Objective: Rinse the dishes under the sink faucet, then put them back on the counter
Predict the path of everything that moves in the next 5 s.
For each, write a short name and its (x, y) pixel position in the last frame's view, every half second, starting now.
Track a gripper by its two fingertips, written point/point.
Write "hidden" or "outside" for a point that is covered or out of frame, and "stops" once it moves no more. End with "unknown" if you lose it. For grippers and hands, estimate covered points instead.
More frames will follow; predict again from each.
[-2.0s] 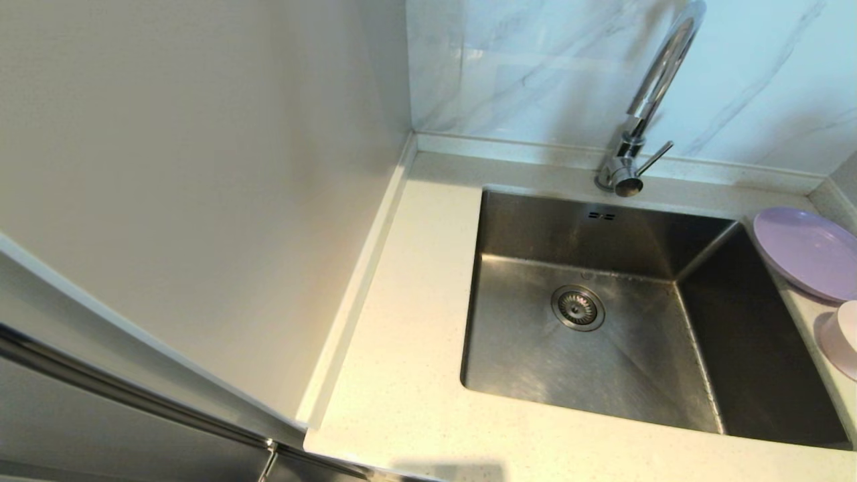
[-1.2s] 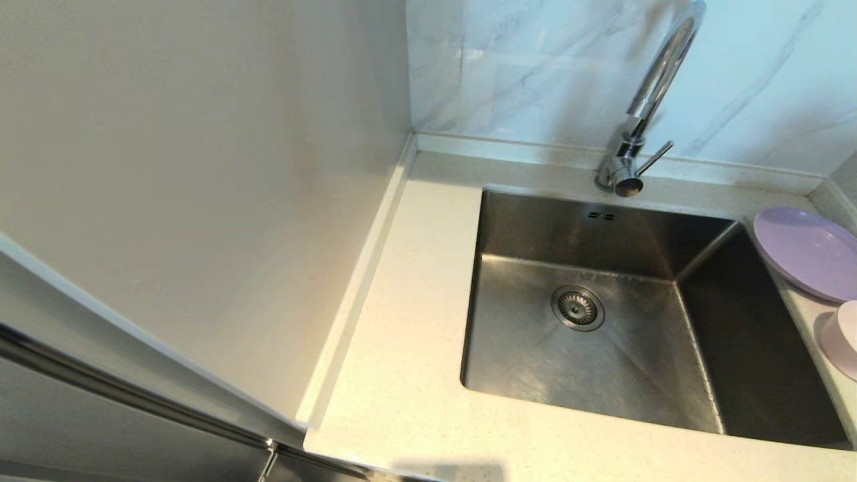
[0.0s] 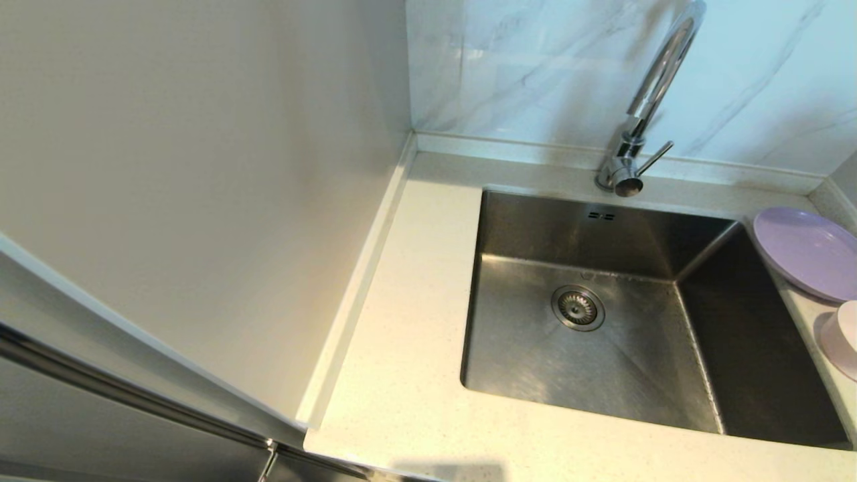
robot's right gripper: outside outside outside outside outside (773, 447)/outside outside outside outside (842, 224)/(843, 224) (798, 135)/(799, 135)

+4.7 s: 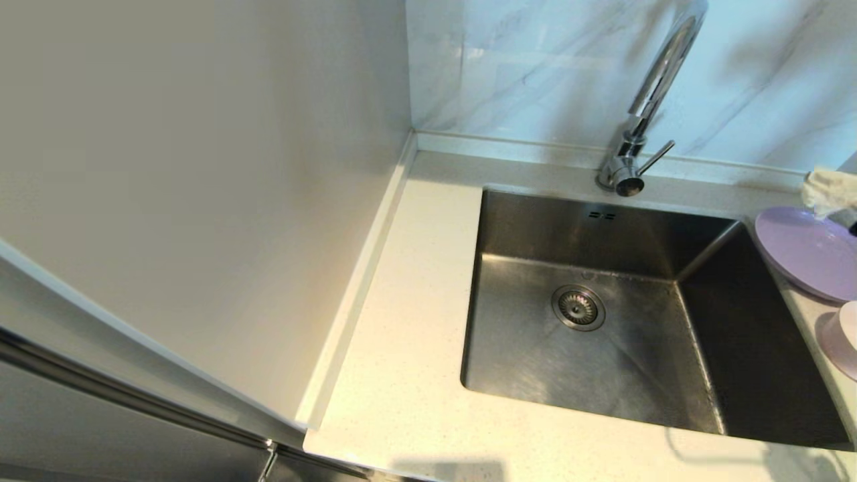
robot's right gripper: (815, 179)/(816, 180) (775, 121)/(776, 121) (745, 116)/(747, 117) (727, 98)/(729, 98) (698, 113)/(700, 113) (689, 135)/(690, 135) (688, 141)/(689, 142) (683, 134)/(685, 135) (677, 146)/(678, 147) (685, 132)/(686, 133) (751, 82)/(753, 83)

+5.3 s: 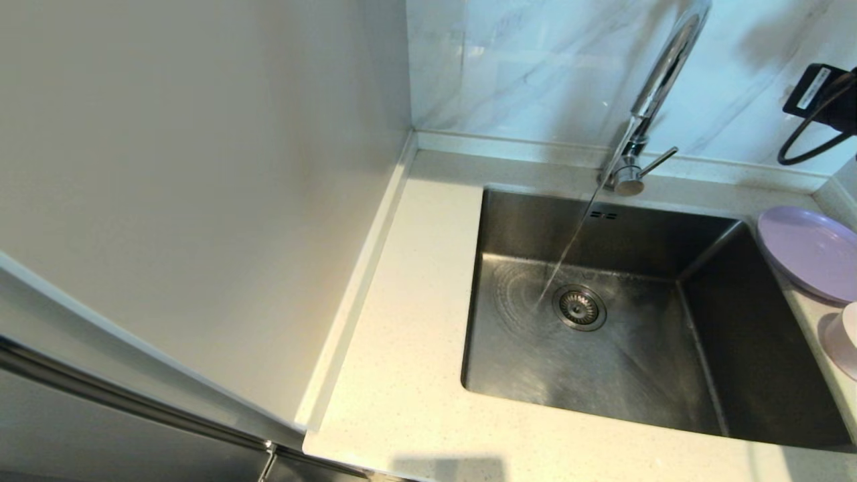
robot's right gripper: (797, 97)/(799, 97) outside outside outside outside (845, 216)/(852, 215) (805, 234)/(853, 231) (780, 246)/(842, 236) (761, 251)/(826, 240) (751, 266)/(816, 255) (764, 257)/(808, 250)

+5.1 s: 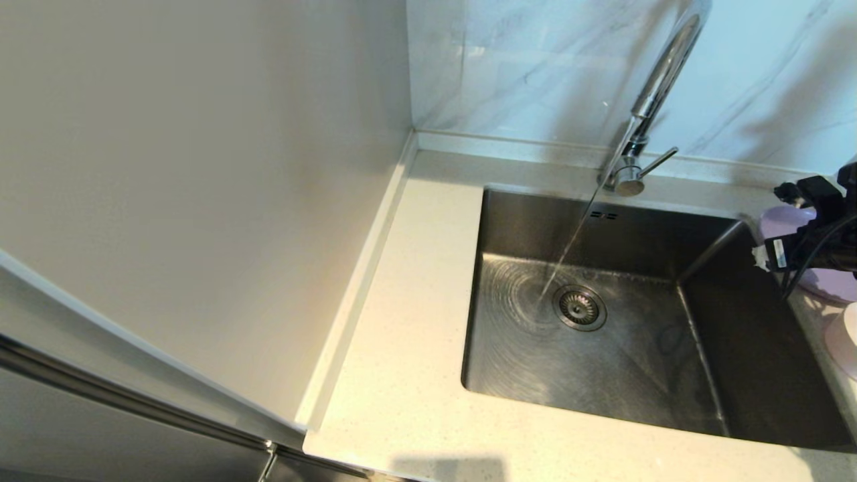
purple plastic plate: (811, 253) (822, 249) (823, 236) (793, 234) (727, 259) (680, 265) (652, 251) (635, 242) (627, 234) (647, 237) (668, 238)
robot's right gripper: (766, 257)/(806, 250) (787, 245)/(789, 245) (792, 225)/(795, 224) (761, 226)/(763, 225) (703, 261)/(704, 260) (656, 267)/(657, 266) (634, 243)/(636, 242) (616, 237)/(617, 236) (603, 225)/(605, 225) (624, 228)/(626, 228) (646, 219)/(648, 219)

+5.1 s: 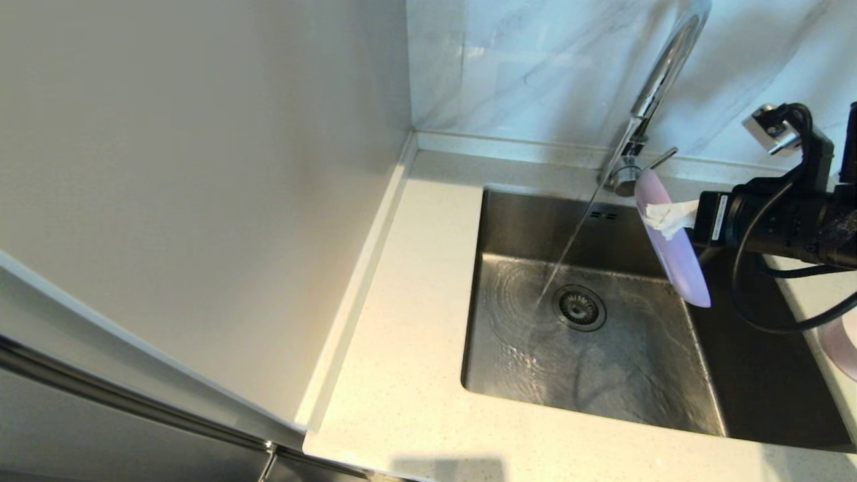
purple plastic plate: (671, 238) (711, 193) (750, 171) (789, 155) (774, 180) (811, 100) (826, 83) (815, 121) (809, 145) (816, 131) (822, 117)
robot's right gripper: (651, 214)/(653, 214) (716, 144)/(717, 146) (730, 215)/(730, 217) (827, 113)/(826, 116) outside outside stops

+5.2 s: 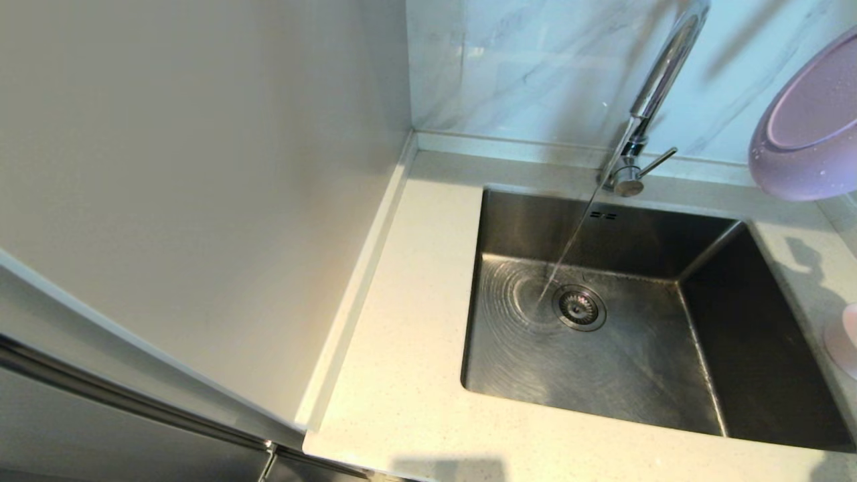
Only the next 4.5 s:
purple plastic plate: (825, 111) (830, 141) (840, 176) (831, 192) (820, 205) (819, 224) (819, 238) (817, 242) (813, 244) (810, 246)
robot's right gripper: outside outside (840, 145)/(842, 145) (812, 172)/(814, 172) (788, 201)/(790, 200) (779, 221)/(781, 220) (778, 235)/(780, 234) (776, 240)/(779, 240) (767, 240)/(789, 236) (752, 246)/(801, 236)

